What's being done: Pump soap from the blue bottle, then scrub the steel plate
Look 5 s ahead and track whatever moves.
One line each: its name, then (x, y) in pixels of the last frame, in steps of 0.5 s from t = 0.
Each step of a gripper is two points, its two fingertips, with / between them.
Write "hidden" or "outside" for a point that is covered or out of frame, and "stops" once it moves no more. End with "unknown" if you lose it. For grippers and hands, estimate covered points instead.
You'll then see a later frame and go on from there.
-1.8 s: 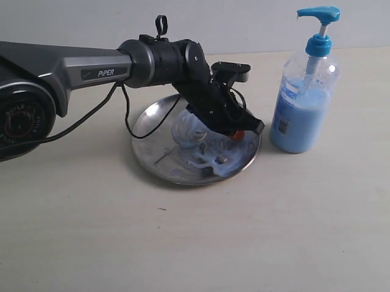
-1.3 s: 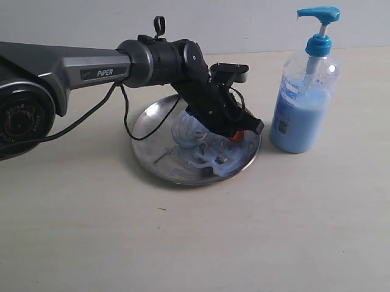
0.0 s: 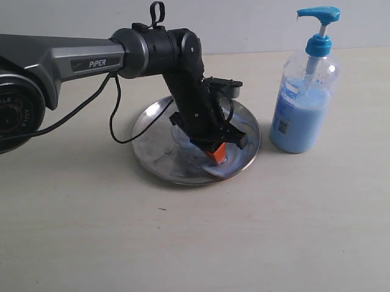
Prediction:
robot's left gripper: (227, 161)/(228, 161) (248, 133)/(248, 133) (248, 152)/(248, 152) (241, 161)/(241, 161) (250, 132)/(251, 132) (252, 134)/(252, 135) (244, 158)/(244, 158) (220, 157)/(221, 157) (237, 133)/(238, 133) (238, 124)/(239, 124) (221, 158)/(222, 158)

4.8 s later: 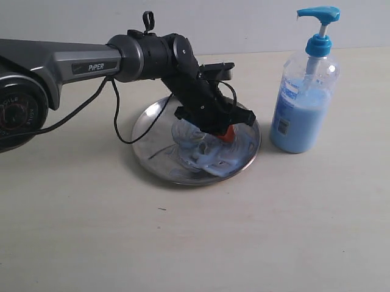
robot's left gripper: (234, 144)/(235, 144) (195, 158)/(195, 158) (193, 123)/(194, 123) (216, 129)/(216, 129) (220, 173)/(221, 173) (226, 161)/(226, 161) (256, 136)/(257, 136) (250, 144)/(250, 144) (235, 155)/(236, 155) (242, 135)/(243, 135) (219, 135)/(220, 135)

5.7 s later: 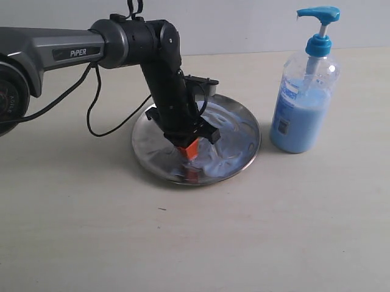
robot's left gripper: (195, 158)/(196, 158) (209, 163)/(209, 164) (228, 167)/(229, 168) (206, 157)/(207, 157) (181, 131)/(182, 132) (193, 116)/(193, 116) (219, 134)/(219, 135) (242, 151)/(242, 151) (229, 141)/(229, 141) (207, 125)/(208, 125) (201, 117)/(201, 117)

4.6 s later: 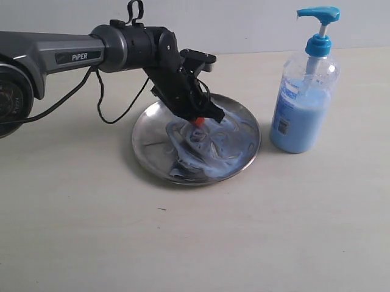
robot's left gripper: (204, 122)/(205, 122) (204, 118)/(205, 118) (229, 139)/(229, 139) (214, 114)/(214, 114) (247, 143)/(248, 144) (249, 158)/(249, 159) (242, 129)/(243, 129) (218, 139)/(219, 139) (206, 159)/(206, 159) (207, 165)/(208, 165) (229, 174)/(230, 174)

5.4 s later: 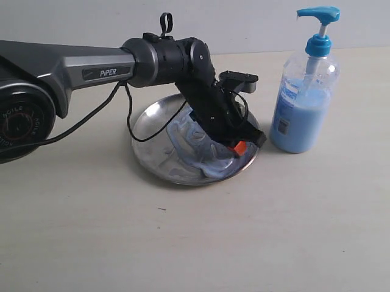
robot's left gripper: (247, 151)/(248, 151) (251, 133)/(252, 133) (232, 122)/(233, 122) (215, 136)/(215, 137) (219, 156)/(219, 156) (223, 112)/(223, 112) (220, 68)/(221, 68) (204, 53)/(204, 53) (165, 71)/(165, 71) (98, 34)/(99, 34) (2, 7)/(2, 7)

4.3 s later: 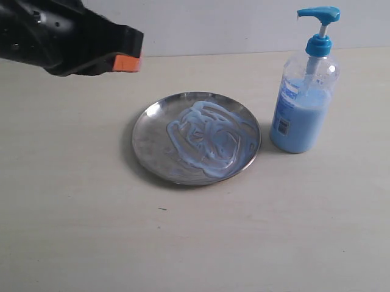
robot's left gripper: (135, 55)/(135, 55) (46, 14)/(46, 14) outside outside outside outside outside outside outside stops

